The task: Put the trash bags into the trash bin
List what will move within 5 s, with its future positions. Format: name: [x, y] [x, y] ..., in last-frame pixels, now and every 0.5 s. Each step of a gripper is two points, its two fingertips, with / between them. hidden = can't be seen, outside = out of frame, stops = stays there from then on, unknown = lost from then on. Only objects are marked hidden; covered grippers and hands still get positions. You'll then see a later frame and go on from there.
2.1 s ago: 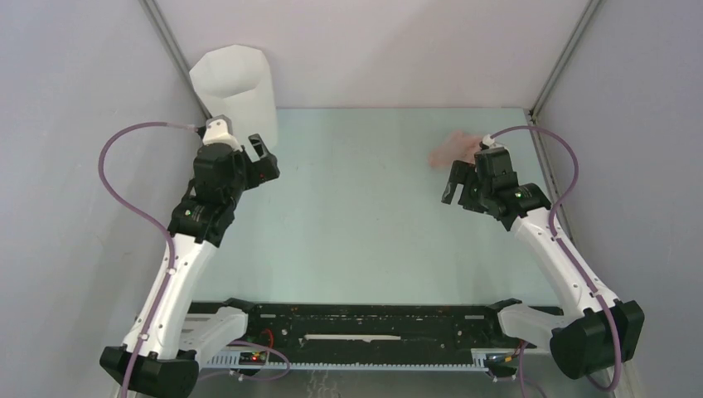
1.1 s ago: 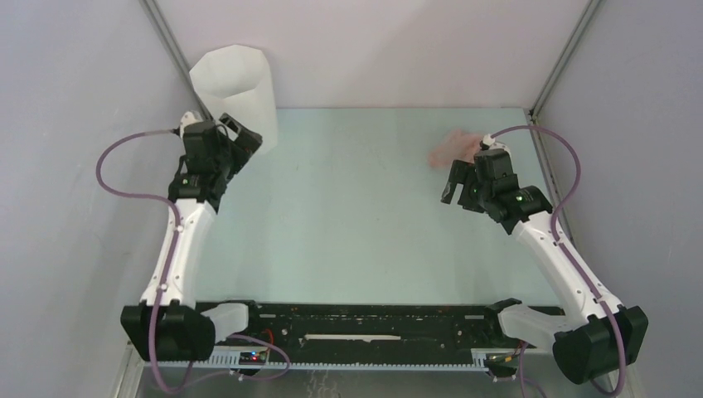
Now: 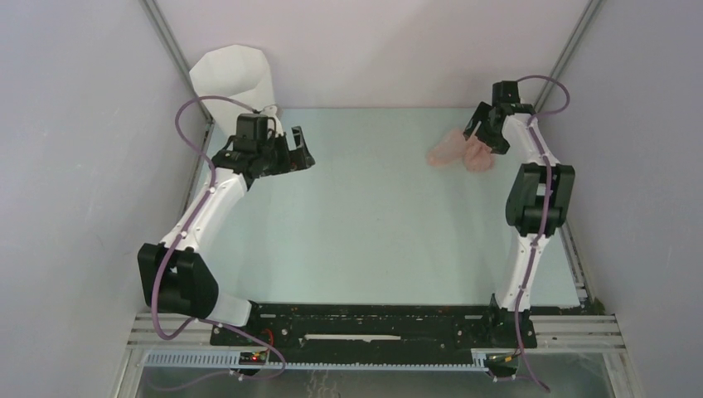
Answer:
pink plastic trash bag: [460, 151] [432, 171] [399, 202] [383, 222] [383, 208] [379, 201] [388, 215] [389, 217] [388, 217] [380, 199] [381, 190]
robot's left gripper: [285, 167]/[313, 162] [287, 170]/[315, 169] [325, 192]/[351, 194] [358, 225]/[381, 232] [363, 210]/[363, 210] [380, 200]/[380, 200] [399, 202]/[399, 201] [400, 202]/[400, 201] [358, 202]/[378, 188] [315, 198]/[342, 190] [312, 199]/[338, 191]
robot's right gripper: [469, 139]/[491, 151] [458, 164]/[459, 164] [402, 211]/[402, 211] [392, 221]/[393, 221] [396, 214]/[404, 215] [389, 213]/[409, 205] [377, 221]/[396, 209] [384, 209]/[405, 197] [400, 208]/[400, 208] [385, 173]/[385, 173] [424, 199]/[424, 199]

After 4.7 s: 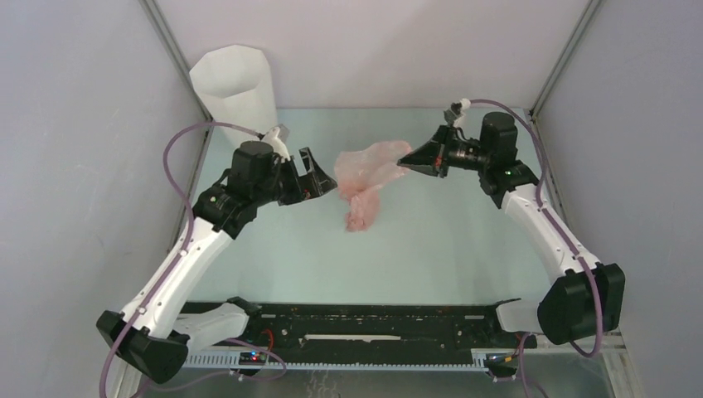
pink plastic trash bag: [368, 178] [393, 199] [401, 205] [402, 203] [402, 196] [389, 169] [378, 168] [373, 196] [395, 157] [420, 118] [389, 182]
robot's left gripper: [309, 191]/[335, 184] [323, 208]/[346, 202] [354, 201]/[375, 197] [376, 205]/[392, 196] [386, 192]/[387, 191] [357, 94]/[357, 94] [327, 208]/[327, 208] [340, 112]/[340, 112] [341, 181]/[341, 181] [320, 179]/[320, 179] [346, 132]/[346, 132]
robot's right gripper: [400, 162]/[400, 162] [431, 213]/[431, 213] [439, 213]/[439, 213] [438, 213]/[438, 213] [437, 214]/[437, 214] [435, 154]/[435, 154] [421, 236]/[421, 236] [447, 132]/[447, 132] [417, 236]/[417, 236] [463, 177]/[463, 177] [432, 164]/[432, 164]

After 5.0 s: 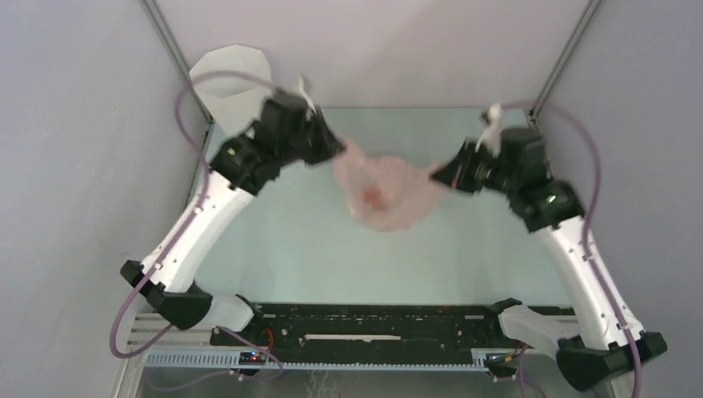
pink plastic trash bag: [389, 190] [392, 87] [387, 63] [382, 78] [375, 141] [369, 201] [366, 154] [376, 194] [390, 250] [419, 248] [421, 243]
robot's left gripper: [345, 149]/[345, 149] [325, 177]/[325, 177] [321, 111]/[321, 111] [314, 231]/[314, 231] [319, 55]/[319, 55] [311, 245]/[311, 245] [296, 113]/[296, 113] [344, 182]/[344, 182] [412, 175]/[412, 175] [424, 179]/[424, 179] [429, 178]/[430, 178]
robot's right gripper: [430, 179]/[430, 179] [438, 202]/[438, 202] [426, 133]/[426, 133] [413, 246]/[413, 246] [438, 110]/[438, 110] [423, 262]/[423, 262] [433, 161]/[433, 161] [426, 210]/[426, 210] [410, 208]/[418, 204] [408, 199]/[425, 195] [414, 188]/[414, 188]

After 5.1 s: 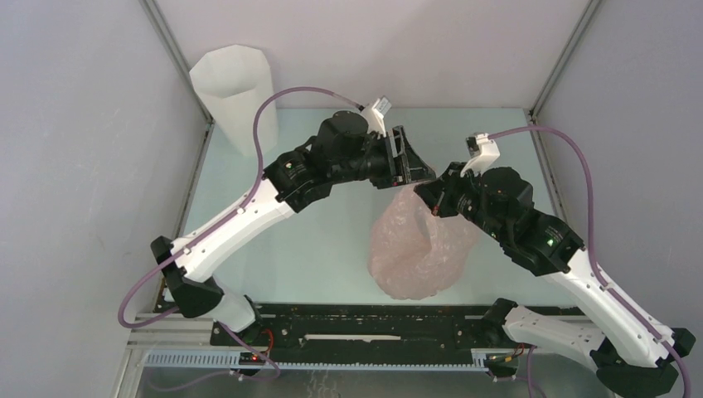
pink plastic trash bag: [422, 242] [437, 241] [453, 236] [468, 225] [473, 220] [472, 219] [467, 219] [477, 202] [491, 156] [409, 151] [402, 161]
white trash bin: [236, 99] [236, 99] [236, 99] [236, 99] [236, 99] [270, 101] [334, 143] [370, 188] [388, 201] [397, 202] [396, 202]
robot's left gripper: [417, 179]/[435, 175] [277, 147]/[303, 132] [226, 127]/[243, 103] [213, 109]/[224, 83] [221, 111]/[227, 96] [236, 111]/[236, 111] [290, 135]/[290, 135] [322, 176]/[322, 176] [320, 179]/[334, 175] [293, 186]/[321, 180] [281, 195]/[308, 189]
robot's right gripper: [418, 187]/[418, 187] [442, 199]/[442, 199] [465, 189]/[465, 189] [473, 176]/[473, 176] [477, 167]/[477, 167] [470, 169]/[470, 169] [465, 172]/[465, 172] [492, 147]/[492, 147] [500, 103]/[500, 103] [430, 58]/[430, 58] [475, 99]/[475, 99]

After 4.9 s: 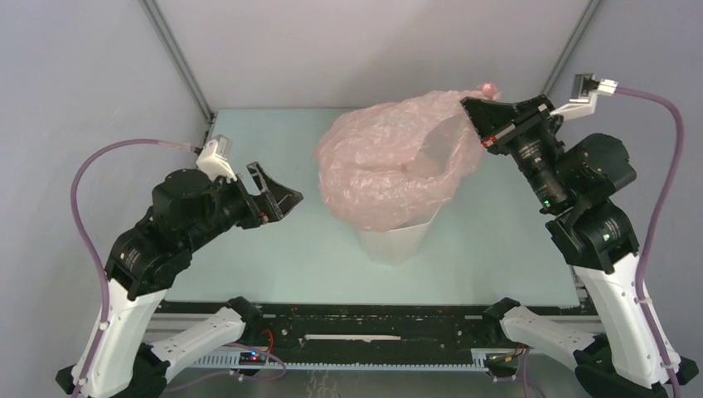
pink plastic trash bag: [399, 158] [413, 169] [420, 176] [420, 179] [417, 180] [415, 177] [414, 171] [415, 168] [414, 160] [397, 153] [390, 155]
robot's left gripper: [275, 200]/[303, 193] [339, 169]/[367, 179] [390, 181]/[413, 188] [342, 173]/[375, 185] [352, 151]/[384, 154] [356, 185]/[383, 188] [340, 173]/[362, 188] [372, 166]/[396, 183] [389, 173]/[398, 177] [366, 169]/[366, 169] [364, 177]/[364, 177]
robot's right gripper: [465, 98]/[465, 98] [472, 119]/[472, 119] [431, 143]/[431, 143] [422, 154]/[422, 154] [408, 168]/[408, 168] [393, 169]/[393, 169] [385, 157]/[385, 157] [380, 150]/[380, 150] [375, 160]/[375, 160] [406, 168]/[417, 173] [411, 157]/[429, 156]

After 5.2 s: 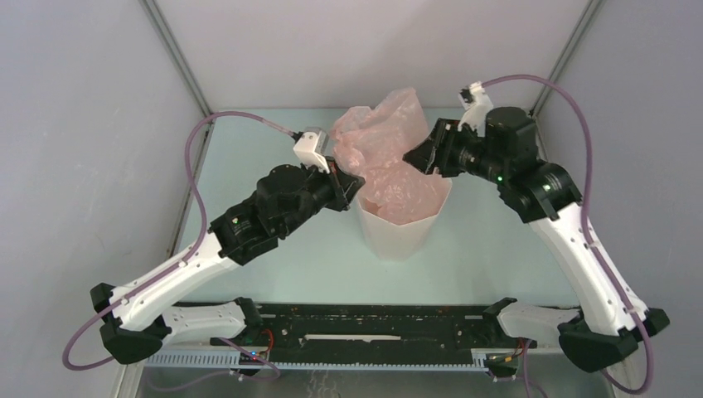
pink plastic trash bag: [391, 157] [395, 171] [396, 172] [399, 177] [401, 181] [402, 179] [402, 180] stops
robot's left gripper: [363, 178]/[363, 178] [376, 174]/[376, 174] [381, 178]/[381, 178] [374, 176]/[374, 176] [380, 189]/[380, 189] [383, 188]/[383, 188] [388, 189]/[388, 189] [361, 189]/[389, 201] [348, 135]/[385, 143] [338, 151]/[338, 151] [313, 164]/[316, 163]
robot's right gripper: [405, 156]/[420, 156] [398, 194]/[408, 194] [396, 197]/[416, 194] [402, 152]/[418, 153] [392, 182]/[409, 183] [407, 160]/[437, 162] [385, 162]/[403, 168] [398, 184]/[398, 184] [402, 191]/[402, 191] [450, 199]/[451, 199] [479, 225]/[485, 225]

